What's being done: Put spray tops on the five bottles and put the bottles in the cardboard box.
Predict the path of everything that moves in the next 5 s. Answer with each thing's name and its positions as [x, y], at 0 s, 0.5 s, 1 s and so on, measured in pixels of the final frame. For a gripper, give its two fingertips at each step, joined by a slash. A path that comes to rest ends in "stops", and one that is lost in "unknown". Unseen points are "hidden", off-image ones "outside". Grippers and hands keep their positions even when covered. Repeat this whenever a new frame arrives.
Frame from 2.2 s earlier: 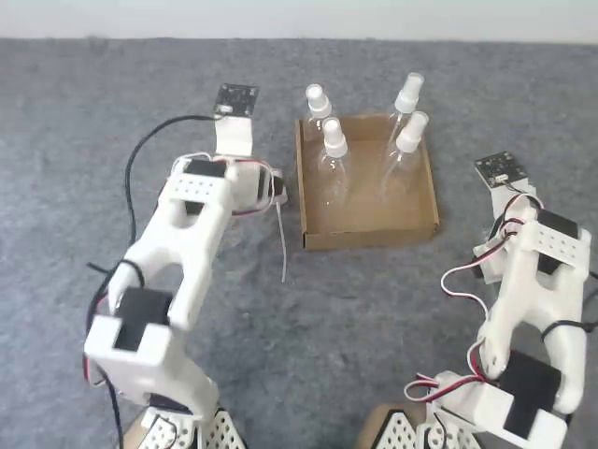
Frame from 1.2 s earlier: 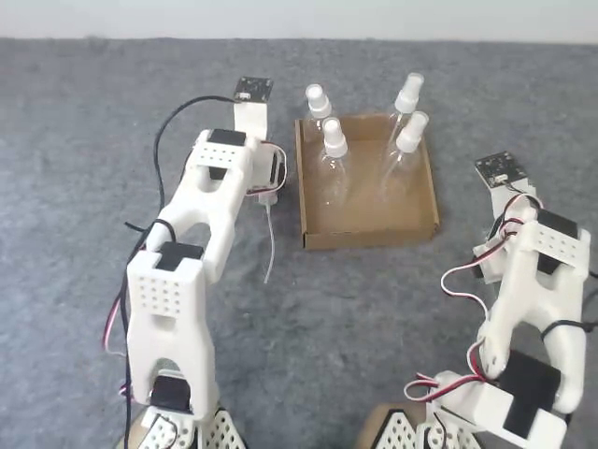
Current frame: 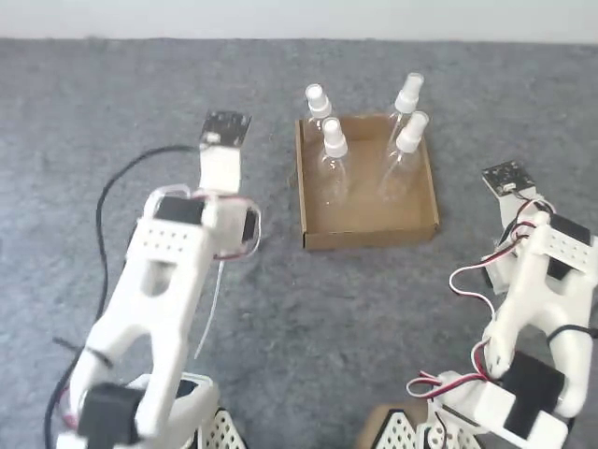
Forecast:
white spray top with dip tube: [224, 249] [223, 254] [223, 258] [195, 237] [149, 198] [117, 182] [160, 188] [207, 198] [226, 209] [245, 220] [234, 229]
clear plastic bottle: hidden hidden hidden hidden [271, 268] [260, 289] [258, 303] [266, 301] [271, 297] [276, 294] [274, 290]
left gripper: [219, 225]/[238, 228] [217, 230]/[237, 233] [216, 235]/[236, 238] [182, 211]/[207, 210] [127, 169]/[158, 161] [77, 144]/[111, 135] [126, 134]/[155, 129] [184, 139]/[212, 139] [205, 153]/[235, 156] [227, 167]/[258, 173] [177, 155]/[214, 156]
right gripper: [487, 280]/[522, 276] [484, 279]/[520, 275] [482, 278]/[517, 274] [419, 280]/[450, 266] [314, 282]/[341, 254] [252, 302]/[281, 267] [237, 311]/[263, 270] [237, 306]/[262, 262] [239, 302]/[266, 260] [242, 298]/[271, 258] [240, 293]/[269, 255]

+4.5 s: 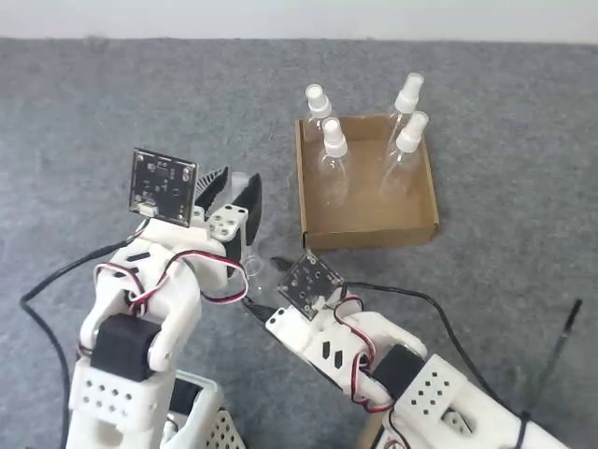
white spray top with dip tube: [245, 220] [234, 229] [233, 240] [243, 252] stops
left gripper: [227, 167]/[258, 173] [177, 155]/[214, 156] [168, 163]/[207, 163] [209, 196]/[246, 200] [199, 198]/[235, 201] [196, 197]/[232, 200] [210, 199]/[247, 204] [230, 192]/[265, 201] [208, 183]/[236, 186] [196, 183]/[223, 184] [189, 185]/[216, 184]

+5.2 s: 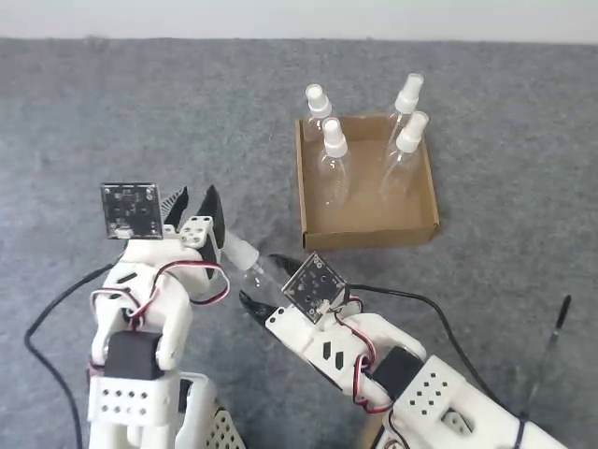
white spray top with dip tube: [244, 254] [244, 254] [244, 254] [247, 253] [251, 251] [255, 250] [255, 251] [274, 218] [298, 177] [268, 94] [248, 114]
clear plastic bottle: [274, 289] [274, 289] [274, 289] [276, 291] [278, 289] [281, 286] [282, 288] [298, 260] [317, 224] [287, 150] [267, 166]
left gripper: [186, 186]/[213, 184] [186, 186]/[214, 184] [186, 186]/[214, 184] [187, 186]/[214, 184] [208, 189]/[235, 189] [229, 192]/[255, 195] [242, 188]/[269, 193] [222, 184]/[257, 189] [194, 181]/[238, 184] [211, 202]/[262, 215] [237, 208]/[292, 241]
right gripper: [239, 291]/[269, 254] [239, 291]/[269, 254] [240, 291]/[270, 255] [244, 292]/[273, 255] [247, 292]/[277, 255] [249, 293]/[280, 255] [251, 294]/[281, 251] [264, 260]/[300, 223] [280, 218]/[324, 188] [252, 144]/[302, 124] [239, 168]/[285, 147]

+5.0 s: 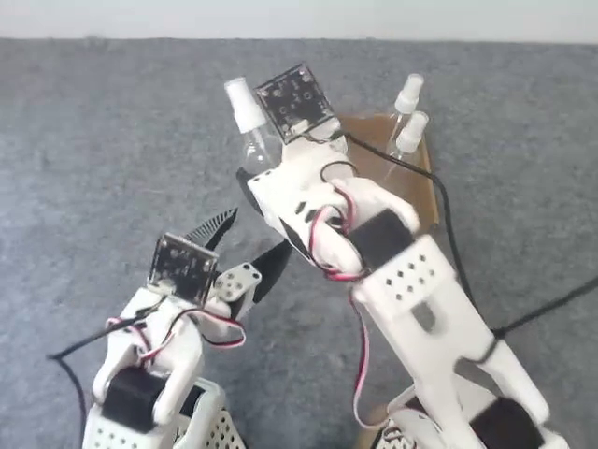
white spray top with dip tube: [248, 114] [281, 138] [351, 118] [376, 129] [376, 135] [373, 147] [371, 159] [370, 162] [373, 161] [378, 163] [379, 169]
clear plastic bottle: [267, 166] [295, 187] [355, 166] [375, 172] [373, 174] [371, 183] [368, 194] [367, 196] [369, 196] [372, 197] [374, 200]
left gripper: [237, 208]/[292, 241] [243, 206]/[296, 240] [238, 206]/[285, 227] [218, 190]/[223, 192] stops
right gripper: [239, 168]/[285, 147] [261, 184]/[309, 165] [329, 163]/[378, 153] [352, 164]/[396, 157] [349, 164]/[392, 159] [347, 173]/[389, 168] [346, 186]/[386, 180] [346, 188]/[386, 182] [348, 187]/[391, 182] [353, 188]/[400, 183] [354, 192]/[405, 187]

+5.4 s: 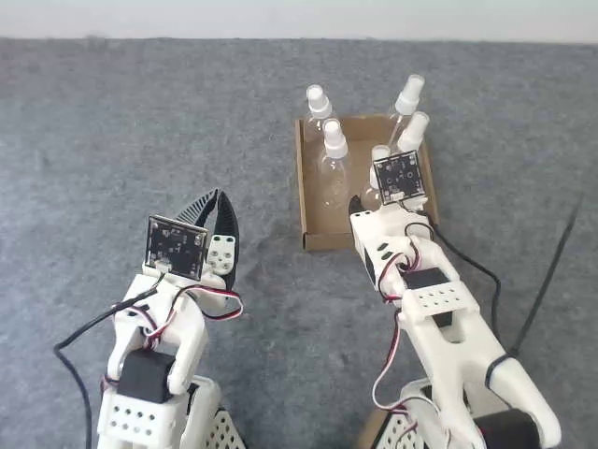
left gripper: [218, 189]/[223, 191] [218, 189]/[223, 191] [218, 189]/[223, 191] [215, 188]/[221, 190] [179, 186]/[185, 188] [148, 200]/[154, 201] [156, 227]/[162, 228] [170, 251]/[176, 251] [176, 274]/[182, 274] [178, 283]/[184, 283] [178, 283]/[184, 283]
right gripper: [355, 195]/[408, 190] [357, 195]/[411, 190] [359, 190]/[413, 186] [367, 181]/[429, 176] [379, 218]/[447, 208] [401, 250]/[473, 235] [432, 280]/[497, 270] [446, 291]/[493, 289] [447, 301]/[474, 301] [447, 310]/[466, 310] [447, 310]/[466, 310]

